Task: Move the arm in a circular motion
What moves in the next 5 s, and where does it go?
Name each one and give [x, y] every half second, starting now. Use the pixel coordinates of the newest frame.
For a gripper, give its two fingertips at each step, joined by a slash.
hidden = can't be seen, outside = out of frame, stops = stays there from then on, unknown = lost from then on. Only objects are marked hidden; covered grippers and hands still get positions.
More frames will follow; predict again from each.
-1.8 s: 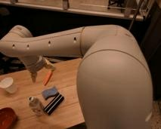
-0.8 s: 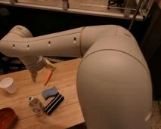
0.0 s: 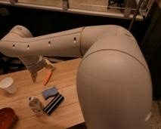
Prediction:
robot's right gripper: [37, 81]/[55, 68] [32, 77]/[49, 63] [30, 63]/[46, 53] [52, 54]/[68, 47] [69, 58]/[86, 52] [71, 75]/[90, 68] [42, 82]/[61, 69] [11, 83]/[27, 65] [22, 57]/[35, 43] [54, 52]/[68, 43] [69, 65]/[85, 57]

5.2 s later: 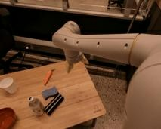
robot's right gripper: [69, 72]/[86, 63] [52, 88]/[69, 73] [8, 90]/[25, 70] [15, 61]/[25, 44] [45, 51]/[57, 40] [68, 59]/[83, 49] [65, 78]/[81, 64] [38, 92]/[51, 71] [7, 81]/[15, 61] [17, 58]/[24, 42] [48, 50]/[59, 38]

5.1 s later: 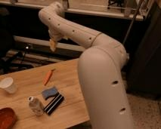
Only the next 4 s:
robot's right gripper: [53, 50]/[65, 39] [75, 62]/[89, 52] [70, 77]/[83, 62] [33, 93]/[42, 70] [6, 76]/[13, 55] [33, 52]/[43, 37] [66, 56]/[79, 45] [84, 71]/[100, 62] [71, 83]/[85, 68]

